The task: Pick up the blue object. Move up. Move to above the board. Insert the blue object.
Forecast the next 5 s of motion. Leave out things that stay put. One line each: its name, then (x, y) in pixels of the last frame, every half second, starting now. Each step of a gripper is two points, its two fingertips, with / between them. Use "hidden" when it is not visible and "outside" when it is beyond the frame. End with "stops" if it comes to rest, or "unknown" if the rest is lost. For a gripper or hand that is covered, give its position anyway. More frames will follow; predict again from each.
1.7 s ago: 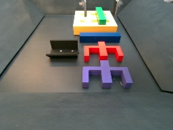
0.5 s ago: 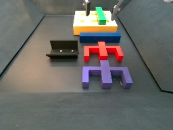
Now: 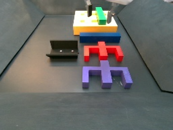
gripper: (90, 15)/(107, 22) (92, 14)/(103, 21) (93, 20)/(99, 27) (96, 26)/(100, 34) (99, 28)/(103, 36) (101, 30)/(104, 39) (102, 32)/(104, 40) (99, 32)/(101, 40) (95, 32)/(97, 40) (96, 34)/(97, 43) (95, 35)/(97, 44)

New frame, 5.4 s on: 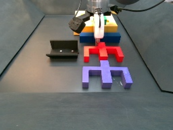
blue rectangular bar: (100, 37) (100, 37) (100, 38) (99, 38) (98, 36) (99, 36) (98, 26) (101, 7) hidden hidden hidden
gripper: (96, 36)/(97, 45) (95, 36)/(96, 45) (94, 36)/(95, 45) (93, 37)/(94, 41) (92, 35)/(93, 39) (93, 37)/(93, 41) (93, 29)/(93, 33) (94, 4)/(95, 7) outside outside outside

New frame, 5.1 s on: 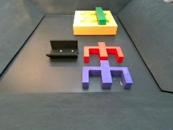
blue rectangular bar: hidden hidden hidden hidden hidden (91, 1) (89, 5) (87, 10) (88, 15) stops
gripper: outside outside outside outside outside outside (83, 3)/(90, 4) (84, 12)/(90, 12) (84, 17)/(91, 17) stops

